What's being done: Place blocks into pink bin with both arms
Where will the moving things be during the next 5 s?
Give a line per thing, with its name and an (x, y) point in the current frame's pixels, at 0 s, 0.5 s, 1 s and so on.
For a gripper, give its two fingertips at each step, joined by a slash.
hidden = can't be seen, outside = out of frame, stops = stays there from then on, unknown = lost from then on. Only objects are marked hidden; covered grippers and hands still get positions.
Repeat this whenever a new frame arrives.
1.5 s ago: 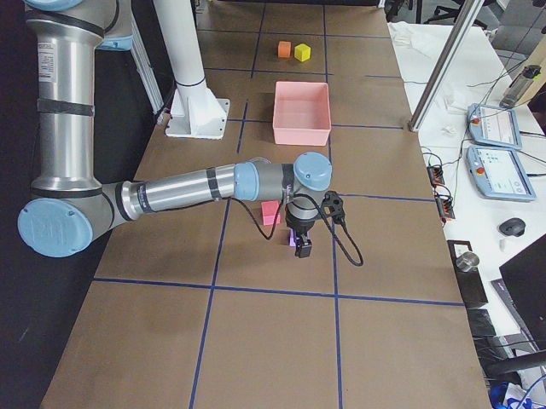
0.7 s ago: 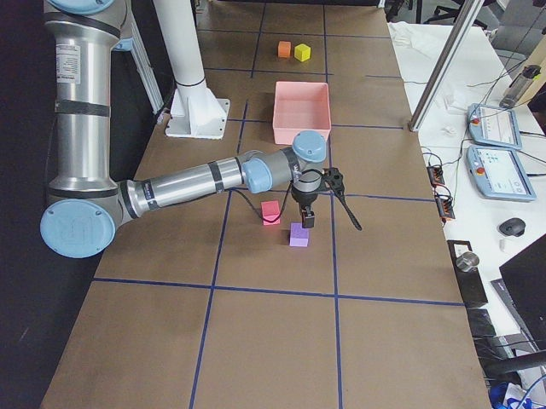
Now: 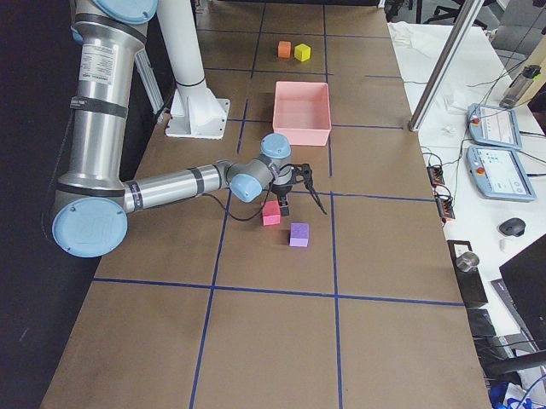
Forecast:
red block: (270, 213) (271, 210) (272, 208) (289, 169) (300, 139) (299, 132) (298, 125) stops
robot's left gripper: outside outside outside outside outside/(304, 0) outside/(307, 3) (313, 11)/(304, 18) (312, 32)/(303, 37) (307, 46)/(298, 51) (303, 51)/(296, 56) (307, 53)/(302, 56)
robot's right gripper: (282, 194)/(285, 215) (269, 204)/(272, 223) (268, 203)/(271, 216) (283, 171)/(285, 184) (300, 124)/(300, 135) (302, 96)/(300, 106) (301, 89)/(298, 103) (306, 97)/(305, 112) (307, 104)/(307, 119) stops

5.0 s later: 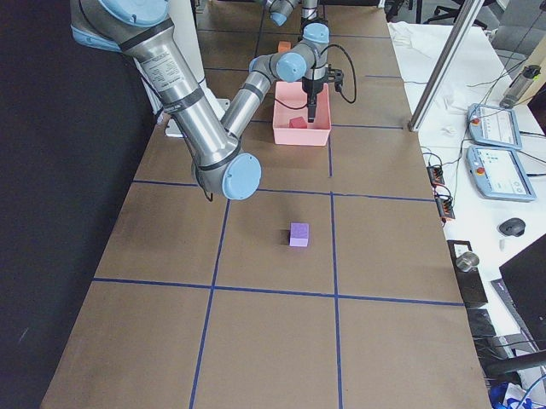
purple block: (299, 234) (299, 234) (299, 234) (299, 234) (299, 234) (299, 234) (301, 230) (308, 217) (311, 187) (313, 147) (315, 107)
robot's left gripper: (308, 52)/(303, 55) (317, 46)/(314, 50) (313, 54)/(312, 58) (301, 67)/(299, 75) (299, 68)/(298, 77) (299, 68)/(297, 76) (299, 68)/(297, 76) (298, 67)/(296, 75) (300, 55)/(294, 64) (311, 36)/(301, 44) (310, 24)/(300, 31)
robot's right gripper: (310, 107)/(311, 122) (315, 122)/(320, 138) (318, 144)/(326, 163) (302, 185)/(309, 205) (297, 209)/(300, 231) (296, 221)/(297, 241) (292, 229)/(294, 247) (298, 220)/(300, 233) (310, 179)/(312, 191) (316, 129)/(316, 140) (310, 102)/(308, 111)

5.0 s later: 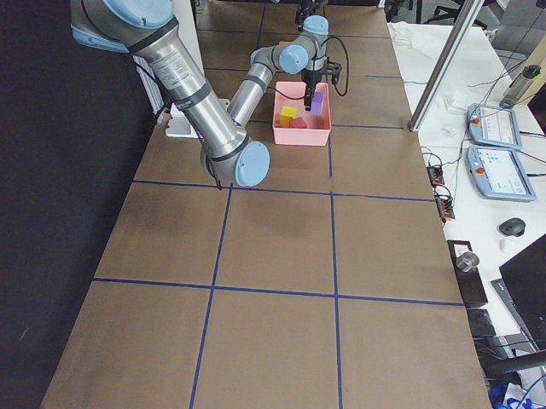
purple block: (315, 103) (312, 109) (308, 114) (307, 116) (307, 116) (307, 116) (307, 116) (307, 116) (307, 116) hidden hidden
orange block: (284, 49) (284, 49) (284, 49) (284, 49) (284, 49) (284, 49) (290, 49) (297, 48) (303, 48) hidden hidden
robot's left gripper: (309, 24)/(300, 30) (303, 21)/(295, 28) (298, 23)/(295, 30) (288, 31)/(287, 37) (284, 39)/(283, 46) (282, 47)/(281, 54) (284, 49)/(283, 55) (293, 48)/(292, 53) (302, 48)/(302, 54) (298, 61)/(299, 70) (302, 53)/(300, 63)
robot's right gripper: (310, 100)/(308, 109) (306, 90)/(303, 98) (310, 88)/(306, 101) (314, 100)/(312, 114) (315, 105)/(313, 119) (314, 108)/(312, 122) (313, 109)/(311, 123) (316, 110)/(315, 125) (325, 124)/(326, 140) (331, 142)/(335, 160) (334, 157)/(340, 176)

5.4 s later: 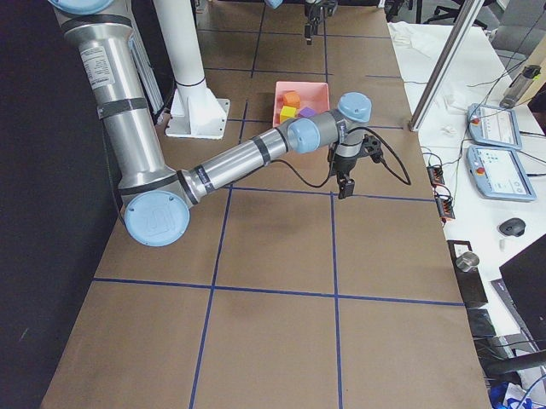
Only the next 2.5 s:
robot's left gripper: (315, 35)/(310, 45) (330, 4)/(324, 12) outside outside stops
robot's right gripper: (332, 177)/(341, 198) (316, 223)/(328, 249) (291, 252)/(300, 281) (289, 255)/(295, 284) stops

